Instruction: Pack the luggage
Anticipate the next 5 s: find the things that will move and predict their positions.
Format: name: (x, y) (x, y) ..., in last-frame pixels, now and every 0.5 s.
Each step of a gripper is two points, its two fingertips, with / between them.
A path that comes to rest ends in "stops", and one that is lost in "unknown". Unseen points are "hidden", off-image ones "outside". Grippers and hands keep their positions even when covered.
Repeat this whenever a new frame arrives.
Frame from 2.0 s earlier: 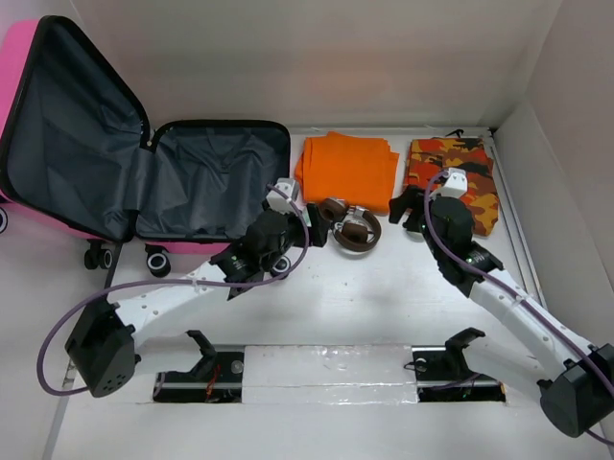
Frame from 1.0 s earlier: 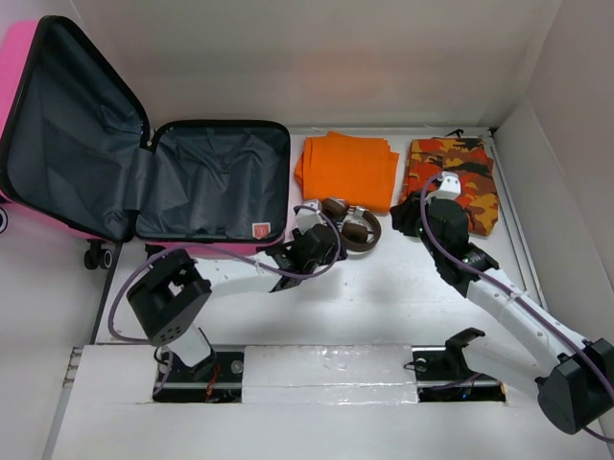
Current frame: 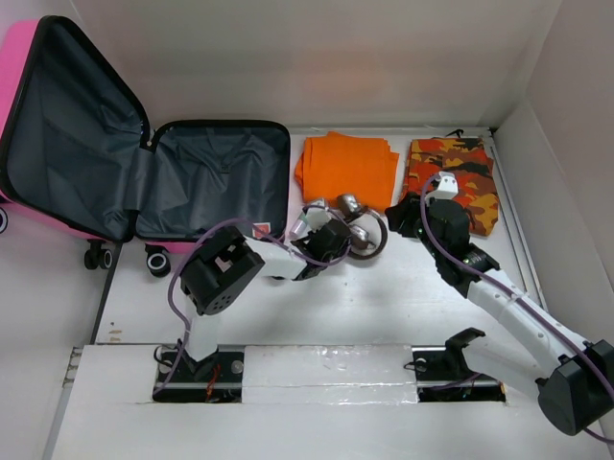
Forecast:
brown headphones: (361, 227) (343, 203) (239, 174) (209, 200) hidden (211, 205) stops
green bottle with clear cap: (303, 221) hidden (303, 221) (303, 221) (303, 221) (303, 221) (314, 228) (335, 236) (281, 189) hidden (253, 228)
robot's left gripper: (343, 242)/(346, 241) (336, 244)/(338, 243) (224, 181)/(226, 179) (197, 222)/(207, 197) (221, 196)/(241, 172) (256, 217)/(282, 205) (245, 222)/(272, 212) (245, 223)/(274, 213) (235, 214)/(256, 210) (241, 217)/(265, 210) (301, 216)/(332, 216)
robot's right gripper: (387, 208)/(401, 210) (389, 208)/(402, 209) (389, 207)/(403, 209) (373, 221)/(391, 223) (313, 207)/(333, 211) (299, 209)/(313, 214) (314, 221)/(326, 225) (337, 232)/(346, 233) (269, 189)/(277, 187) (243, 194)/(261, 191) (360, 165)/(360, 165)

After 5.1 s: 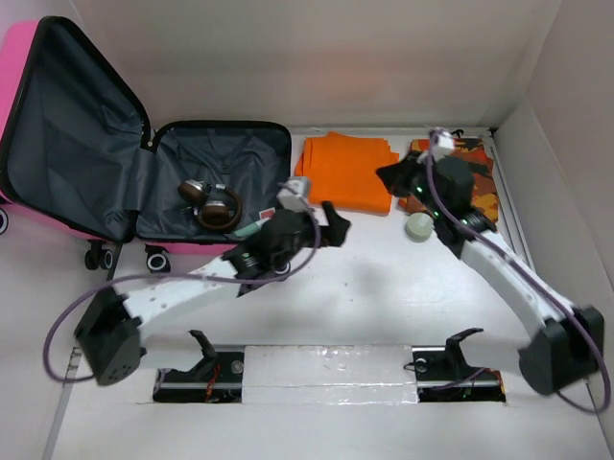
round pale green jar: (419, 226) (419, 226) hidden hidden hidden (342, 190) (265, 198) stops
robot's left gripper: (317, 220)/(349, 222) (392, 220)/(423, 233) (411, 224)/(441, 239) (409, 222)/(438, 235) (410, 225)/(433, 234) (324, 183)/(352, 182) (226, 199)/(252, 179) (319, 177)/(349, 166) (343, 221)/(362, 204) (346, 202)/(353, 191) (337, 216)/(339, 214)
robot's right gripper: (377, 168)/(377, 168) (452, 173)/(477, 186) (435, 179)/(461, 187) (426, 183)/(452, 187) (423, 185)/(448, 188) (417, 185)/(440, 188) (388, 202)/(411, 203) (405, 202)/(407, 202) (412, 202)/(427, 204) (408, 205)/(422, 206) (407, 205)/(421, 207)

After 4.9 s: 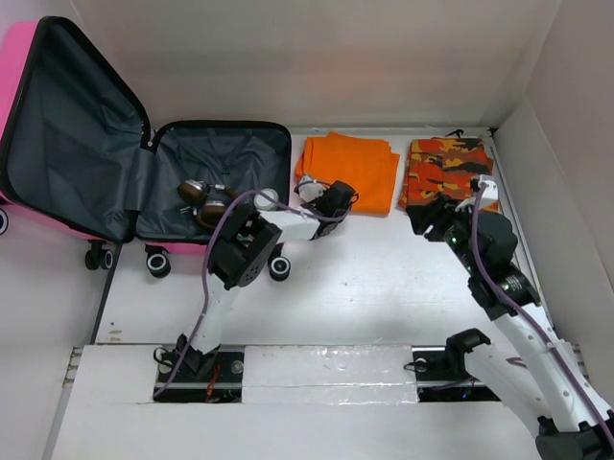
folded orange cloth: (347, 173) (343, 188) (345, 185) (344, 180) (298, 172) (255, 172) (227, 179) stops
robot's left gripper: (344, 207)/(345, 205) (322, 228)/(337, 213) (328, 212)/(331, 210) (328, 191)/(331, 190) (246, 143)/(249, 142) (188, 165)/(191, 163) (160, 170)/(181, 153) (320, 165)/(348, 161) (338, 238)/(365, 243) (317, 240)/(342, 244) (307, 239)/(331, 243)
robot's right gripper: (408, 205)/(422, 207) (398, 208)/(412, 208) (402, 206)/(416, 206) (394, 204)/(408, 203) (389, 204)/(402, 204) (388, 210)/(401, 209) (388, 208)/(403, 208) (423, 205)/(423, 205) (409, 201)/(425, 209) (403, 199)/(414, 203) (391, 204)/(391, 204)

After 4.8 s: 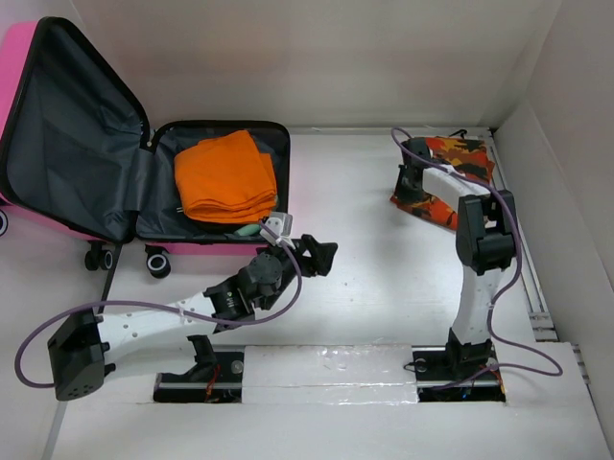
folded orange camouflage garment: (445, 183) (434, 187) (422, 192) (421, 191) (414, 193) (408, 195) (409, 193) (398, 189) (325, 175) (248, 167) (209, 175)
robot's left gripper: (310, 239)/(335, 243) (306, 238)/(331, 242) (335, 246)/(359, 249) (358, 251)/(382, 254) (352, 250)/(374, 247) (356, 228)/(372, 222) (373, 218)/(389, 213) (363, 203)/(365, 203) (300, 129)/(303, 129) (180, 168)/(182, 166) (140, 175)/(142, 173)
robot's right gripper: (401, 202)/(401, 202) (344, 210)/(344, 210) (395, 165)/(411, 172) (457, 229)/(459, 231) (427, 232)/(427, 232) (418, 218)/(430, 223) (414, 213)/(427, 217) (411, 211)/(423, 214) (397, 209)/(408, 212) (394, 210)/(404, 212) (392, 209)/(402, 211)

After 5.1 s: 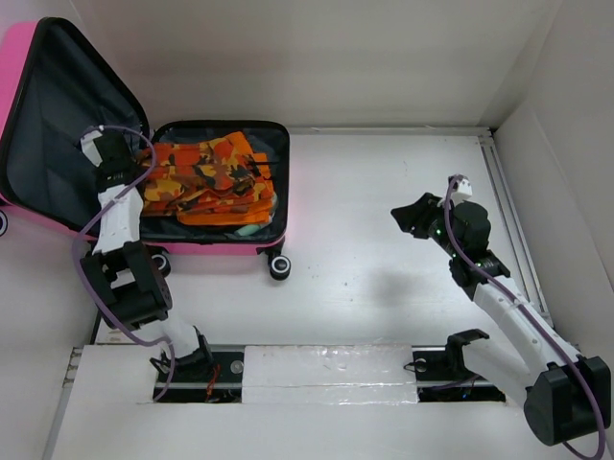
pink hard-shell suitcase: (140, 153) (140, 153) (140, 153) (140, 153) (158, 152) (191, 162) (203, 170) (215, 178) (227, 179) (255, 181) (287, 187)
robot's left gripper: (129, 179)/(131, 177) (120, 179)/(143, 156) (53, 217)/(69, 183) (39, 238)/(52, 209) (44, 205)/(46, 202) (191, 194)/(223, 187) (262, 186)/(296, 200) (130, 113)/(132, 111) (128, 168)/(130, 167) (178, 212)/(179, 210) (235, 246)/(236, 244)
robot's right gripper: (392, 210)/(402, 211) (389, 212)/(395, 213) (366, 226)/(367, 226) (356, 230)/(361, 229) (354, 229)/(359, 228) (352, 231)/(357, 230) (356, 228)/(356, 228) (348, 206)/(348, 206) (334, 196)/(334, 196) (357, 179)/(357, 179) (373, 159)/(373, 159)

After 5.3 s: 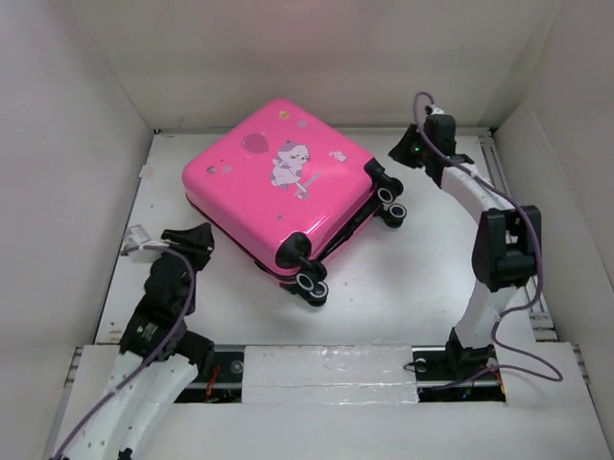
pink hard-shell suitcase: (286, 194) (286, 194) (285, 194) (286, 194) (306, 195) (306, 195) (300, 192) stops
robot's left gripper: (202, 232)/(208, 224) (209, 123)/(220, 110) (186, 153)/(195, 142) (202, 207)/(208, 197) (202, 227)/(214, 210) (200, 134)/(212, 117) (205, 178)/(216, 165) (190, 194)/(202, 173) (330, 152)/(345, 153) (328, 294)/(337, 297) (287, 298)/(303, 295)
robot's right gripper: (392, 153)/(395, 154) (407, 172)/(407, 172) (379, 223)/(379, 223) (358, 182)/(358, 182) (378, 128)/(381, 128) (407, 216)/(407, 216) (387, 195)/(387, 195) (381, 171)/(388, 173) (385, 222)/(392, 223) (377, 245)/(381, 243) (364, 243)/(369, 239)

